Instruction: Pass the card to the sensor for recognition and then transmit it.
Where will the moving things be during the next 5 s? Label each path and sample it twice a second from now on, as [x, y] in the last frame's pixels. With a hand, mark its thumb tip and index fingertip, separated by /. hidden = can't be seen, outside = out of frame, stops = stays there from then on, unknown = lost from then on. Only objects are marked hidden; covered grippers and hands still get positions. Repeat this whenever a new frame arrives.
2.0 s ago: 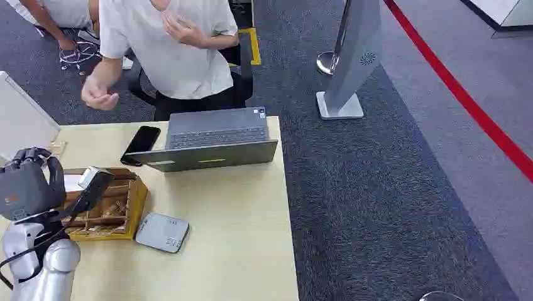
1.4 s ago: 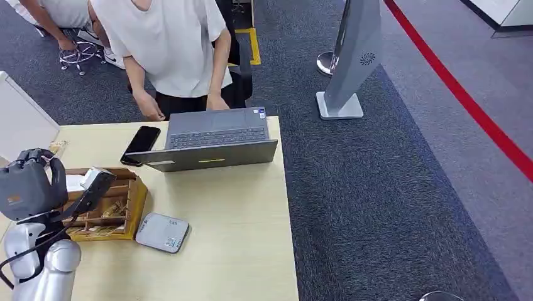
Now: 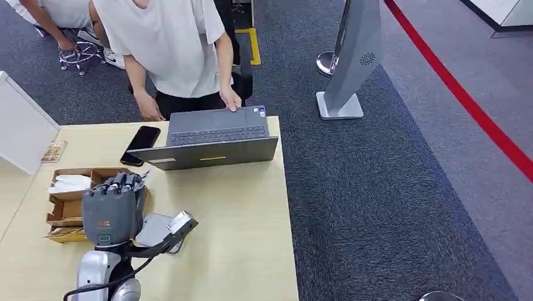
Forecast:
white ID card: [138, 180] [147, 197] [150, 204] [150, 208] hidden hidden [147, 221] [144, 216] [141, 190] [134, 183] [120, 175]
robot hand: [138, 186]/[137, 178] [147, 201]/[146, 192] [151, 206]/[149, 198] [153, 210]/[151, 202] [153, 215]/[153, 207] [154, 220]/[156, 212] [150, 228]/[152, 221] [145, 221]/[146, 214] [139, 195]/[138, 187] [131, 192]/[129, 184] [117, 185]/[114, 177]
human hand on the right: [227, 104]/[233, 111] [220, 103]/[227, 110] [213, 109]/[217, 115] [213, 111]/[218, 117] [214, 111]/[218, 118] [215, 111]/[219, 118] [214, 111]/[219, 118] [202, 105]/[206, 114] [161, 90]/[168, 106] [177, 92]/[186, 110] [165, 105]/[175, 123]

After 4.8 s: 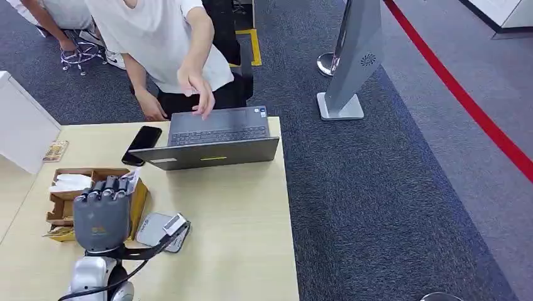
white ID card: [130, 180] [106, 168] [82, 155] [65, 145] [79, 144] [93, 142] [107, 141] stops
robot hand: [127, 190]/[124, 182] [103, 177]/[100, 169] [80, 165]/[75, 156] [61, 156]/[56, 145] [60, 163]/[55, 145] [60, 170]/[54, 144] [73, 195]/[70, 165] [80, 229]/[77, 202] [75, 236]/[69, 208] [82, 241]/[84, 216] [88, 243]/[95, 221]
human hand on the right: [187, 93]/[197, 113] [132, 124]/[141, 138] [83, 146]/[90, 155] [70, 135]/[77, 142] [118, 125]/[126, 130] [166, 116]/[176, 119] [207, 109]/[217, 112] [210, 110]/[215, 116] stops

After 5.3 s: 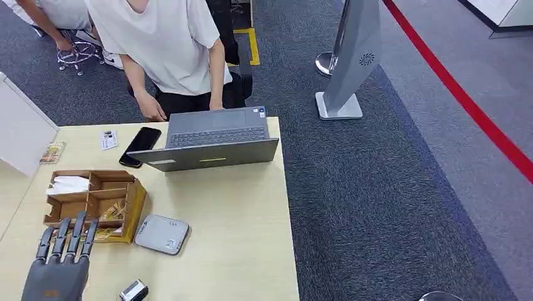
robot hand: [87, 242]/[95, 220] [86, 238]/[92, 216] [85, 235]/[89, 212] [83, 231]/[86, 208] [83, 225]/[81, 202] [84, 226]/[82, 203] [85, 227]/[82, 204] [88, 222]/[84, 198] [92, 213]/[87, 188] stops

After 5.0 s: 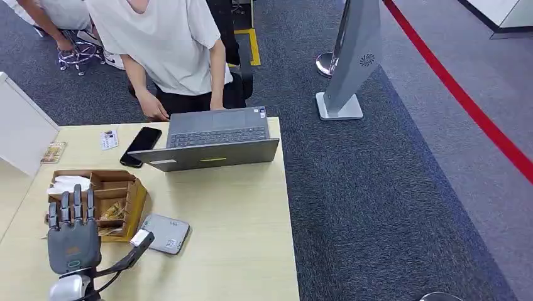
small brown packet: [100, 230] [100, 230] [100, 230] [98, 226] [98, 226] [98, 226] [98, 215] [92, 193] [87, 185] [63, 154] hidden
robot hand: [96, 213]/[90, 189] [103, 220]/[102, 197] [103, 225]/[104, 202] [102, 229]/[103, 217] [106, 229]/[107, 218] [106, 229]/[107, 218] [103, 219]/[106, 208] [93, 203]/[97, 192] [88, 196]/[92, 186] [63, 161]/[63, 150] outside
human hand on the right: [211, 110]/[216, 116] [211, 110]/[216, 116] [211, 110]/[216, 116] [211, 110]/[216, 116] [178, 100]/[181, 110] [131, 101]/[128, 117] [132, 123]/[127, 143] [126, 115]/[122, 139] [102, 129]/[99, 159] [100, 111]/[86, 140] [46, 103]/[45, 139]

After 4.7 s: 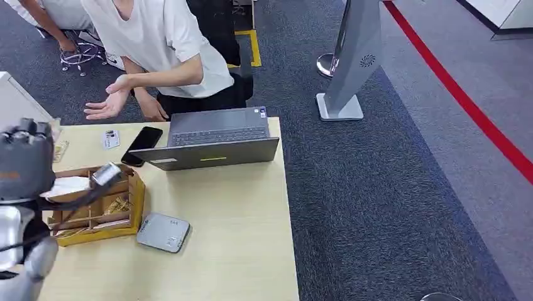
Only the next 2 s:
small brown packet: [47, 134] hidden hidden hidden [80, 155]
human hand on the right: [107, 91]/[86, 116] [6, 111]/[17, 154] [33, 123]/[38, 159] [60, 135]/[59, 164] [87, 146]/[79, 169]

